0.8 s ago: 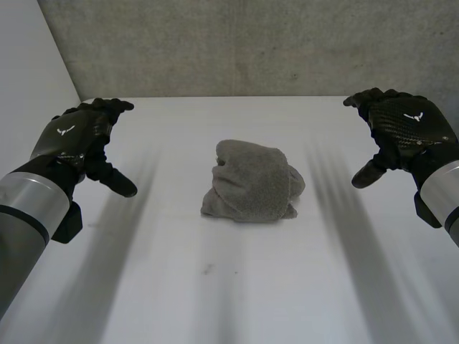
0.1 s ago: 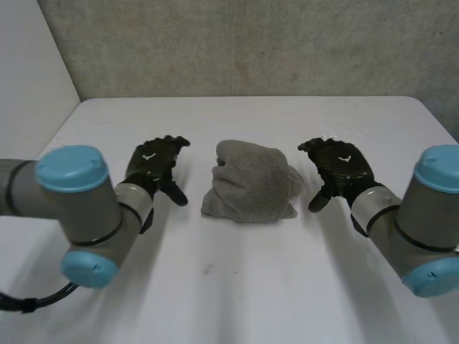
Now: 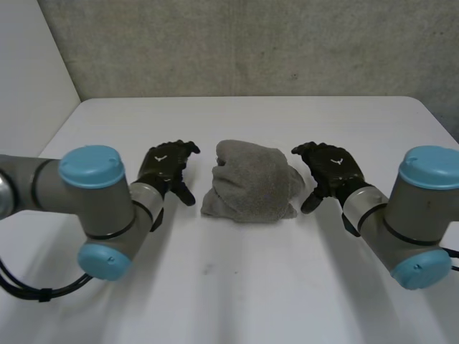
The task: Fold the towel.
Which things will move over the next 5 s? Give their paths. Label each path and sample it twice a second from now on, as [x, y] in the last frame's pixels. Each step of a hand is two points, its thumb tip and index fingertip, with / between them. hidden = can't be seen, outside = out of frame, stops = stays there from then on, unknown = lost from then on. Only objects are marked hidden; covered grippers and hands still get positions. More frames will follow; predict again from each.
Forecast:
gray towel: [252, 183] [246, 145] [241, 124] [242, 168] [242, 213] [242, 222] [245, 234] [245, 238] [248, 233] [252, 228] [235, 142]
left hand: [192, 202]/[199, 151] [185, 147]/[190, 100] [177, 111]/[182, 69] [167, 157]/[171, 122] [157, 202]/[161, 175] [125, 226]/[132, 203] [118, 207]/[122, 141] [145, 227]/[153, 170] [147, 217]/[155, 180] [141, 197]/[148, 179] [122, 91]/[131, 75]
right hand: [304, 209]/[293, 151] [316, 139]/[307, 96] [326, 96]/[316, 64] [325, 161]/[308, 126] [323, 225]/[299, 188] [343, 260]/[318, 221] [355, 229]/[325, 165] [319, 201]/[296, 145] [294, 202]/[269, 151] [276, 209]/[246, 161] outside

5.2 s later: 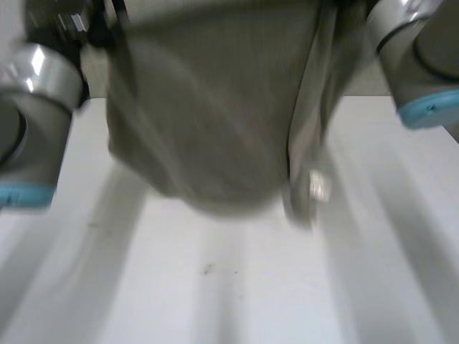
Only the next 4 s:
gray towel: [227, 100] [221, 148] [221, 186] [226, 173] [215, 167] [223, 175] [245, 190] [255, 171] [227, 77]
left hand: [113, 40]/[124, 22] [133, 173]/[140, 157] [127, 221]/[134, 205] [129, 161]/[136, 148] [103, 148]/[109, 138] [102, 159]/[109, 149] [90, 156]/[99, 146] [124, 117]/[133, 113] [106, 88]/[112, 77]
right hand: outside [291, 175]/[268, 140] [301, 233]/[281, 210] [307, 249]/[285, 191] [339, 201]/[341, 182] [378, 171]/[372, 159] [443, 116]/[429, 102] [387, 102]/[372, 77] [386, 97]/[375, 77]

